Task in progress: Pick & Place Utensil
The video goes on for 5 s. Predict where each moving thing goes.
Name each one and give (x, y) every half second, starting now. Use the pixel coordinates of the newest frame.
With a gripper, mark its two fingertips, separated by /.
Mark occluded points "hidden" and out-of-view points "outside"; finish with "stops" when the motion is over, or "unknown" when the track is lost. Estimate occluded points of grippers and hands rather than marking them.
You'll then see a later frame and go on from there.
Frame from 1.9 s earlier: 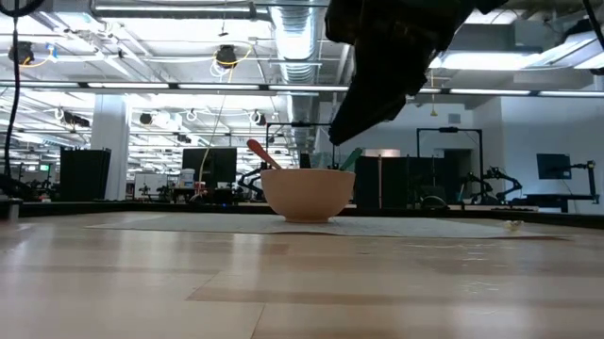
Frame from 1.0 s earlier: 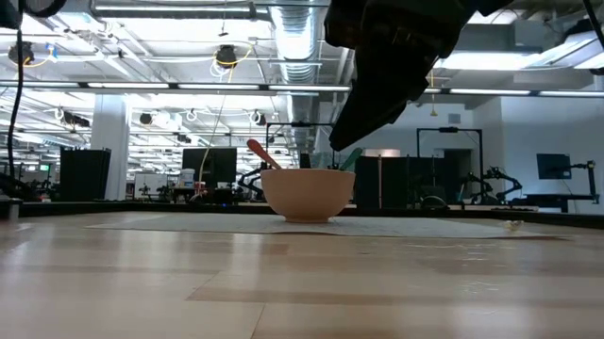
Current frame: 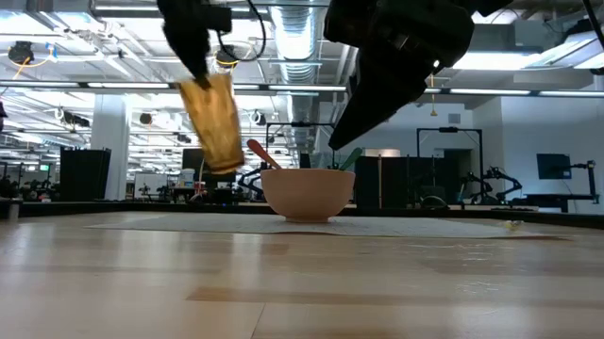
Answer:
amber drinking glass: (214, 123) (224, 126) (231, 133) (226, 158) (232, 169) stops
left gripper: (205, 89)/(210, 88) (213, 95)/(217, 93) (219, 105)/(222, 102) (217, 128)/(221, 125) (223, 136)/(229, 135) (212, 121)/(226, 117) (196, 101)/(220, 93) (180, 80)/(214, 69) (178, 74)/(215, 61) (179, 72)/(218, 56) (179, 72)/(218, 56)
right gripper: (334, 151)/(328, 145) (330, 151)/(324, 145) (327, 151)/(321, 145) (331, 153)/(326, 147) (334, 151)/(327, 145) (391, 151)/(383, 147) (462, 151)/(453, 149) (533, 152)/(523, 151) (542, 185)/(529, 182) (536, 226)/(519, 220) (527, 234)/(506, 226)

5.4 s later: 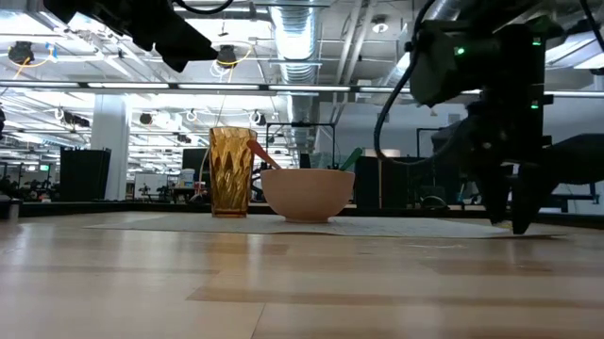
yellow straw: (512, 224) (530, 223) (512, 209) (422, 154) (303, 74) (239, 63) (213, 31) (242, 88) (239, 129) (236, 140) (229, 135)
left gripper: (179, 72)/(218, 56) (179, 72)/(218, 56) (179, 72)/(218, 56) (176, 67)/(215, 49) (159, 43)/(198, 15) (155, 37)/(196, 7) (155, 37)/(196, 7) (155, 37)/(196, 7) (155, 37)/(196, 7) (147, 33)/(186, 5) (117, 19)/(148, 1)
right gripper: (518, 234)/(495, 224) (511, 230)/(503, 225) (456, 198)/(452, 196) (366, 121)/(363, 118) outside outside outside (242, 13)/(238, 9) (234, 59)/(232, 55) (232, 73)/(229, 68) outside

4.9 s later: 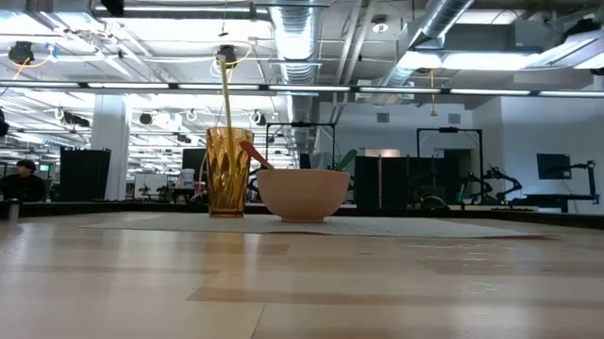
left gripper: (117, 16)/(147, 0) (117, 31)/(149, 3) (118, 47)/(150, 6) (118, 62)/(152, 8) (119, 71)/(155, 18) (121, 79)/(157, 27) (122, 91)/(161, 44) (126, 110)/(169, 73) (128, 116)/(173, 84) stops
right gripper: outside outside outside (512, 73)/(470, 25) (511, 95)/(465, 54) (511, 117)/(461, 83) (511, 135)/(457, 105) stops

